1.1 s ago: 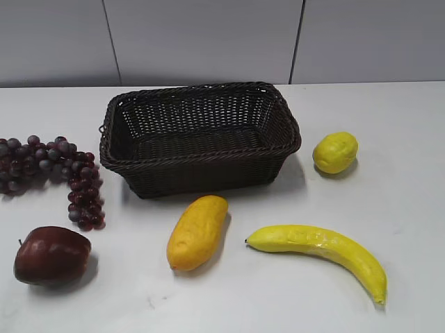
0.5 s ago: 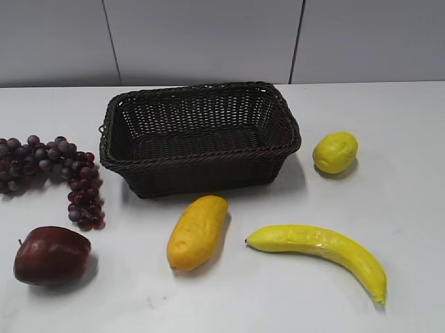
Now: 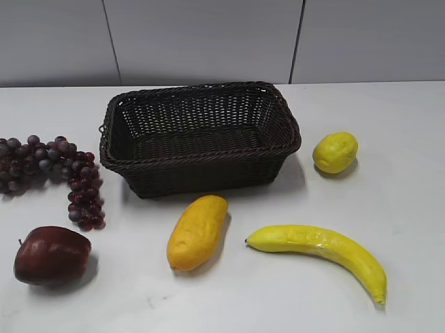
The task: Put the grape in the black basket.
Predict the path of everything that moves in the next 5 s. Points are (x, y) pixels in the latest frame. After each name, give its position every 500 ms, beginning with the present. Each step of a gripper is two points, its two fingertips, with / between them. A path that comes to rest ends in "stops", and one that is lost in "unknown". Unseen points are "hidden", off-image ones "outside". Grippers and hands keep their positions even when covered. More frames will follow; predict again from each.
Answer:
bunch of purple grapes: (53, 173) (53, 173) (53, 173) (53, 173) (53, 173) (53, 173) (53, 173) (49, 170) (36, 126) (19, 46) (85, 28)
robot's left gripper: outside outside outside outside outside/(1, 139) outside/(19, 154) outside/(14, 157) outside outside outside outside

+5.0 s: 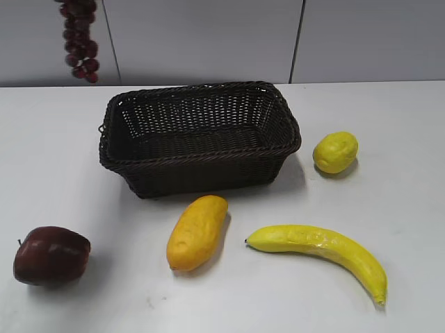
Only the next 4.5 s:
bunch of purple grapes: (79, 26) (157, 50) (174, 109) (169, 138) stops
robot's left gripper: outside outside (159, 80)/(160, 80) (138, 92)/(173, 102) (45, 54)/(82, 57) outside outside outside outside outside

